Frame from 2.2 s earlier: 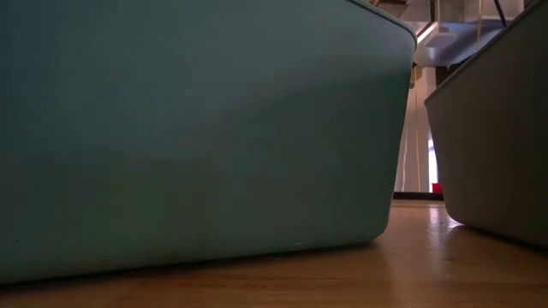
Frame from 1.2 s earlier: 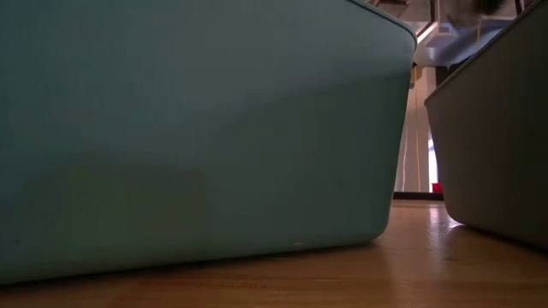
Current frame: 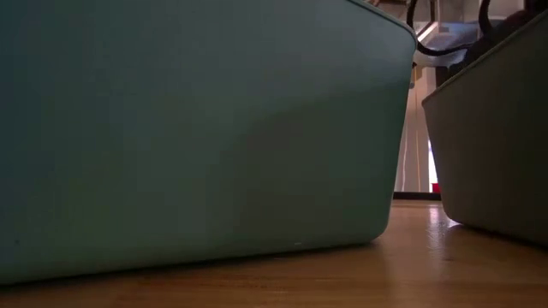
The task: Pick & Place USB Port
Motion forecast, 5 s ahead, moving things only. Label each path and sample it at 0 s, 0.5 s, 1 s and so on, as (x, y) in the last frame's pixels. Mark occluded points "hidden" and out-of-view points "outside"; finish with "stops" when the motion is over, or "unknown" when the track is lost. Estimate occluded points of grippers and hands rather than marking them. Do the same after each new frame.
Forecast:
teal plastic bin: (193, 128) (193, 128) (193, 128) (193, 128) (196, 132) (209, 140) (221, 146) (223, 146) (223, 146) (223, 146) (205, 146)

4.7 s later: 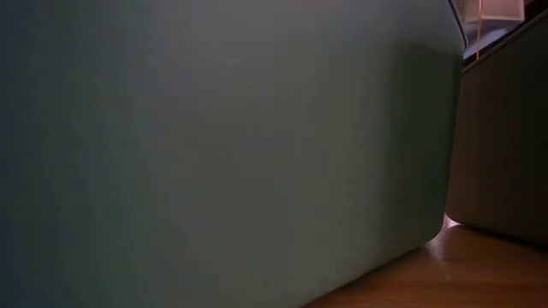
teal plastic bin: (223, 146) (190, 145) (166, 145) (147, 143) (137, 142) (135, 142) (140, 145) (144, 147) stops
grey plastic bin: (497, 142) (479, 132) (462, 137) (444, 139) (436, 140) (435, 140) (437, 141) (438, 141) (438, 141) (440, 143) (445, 141)

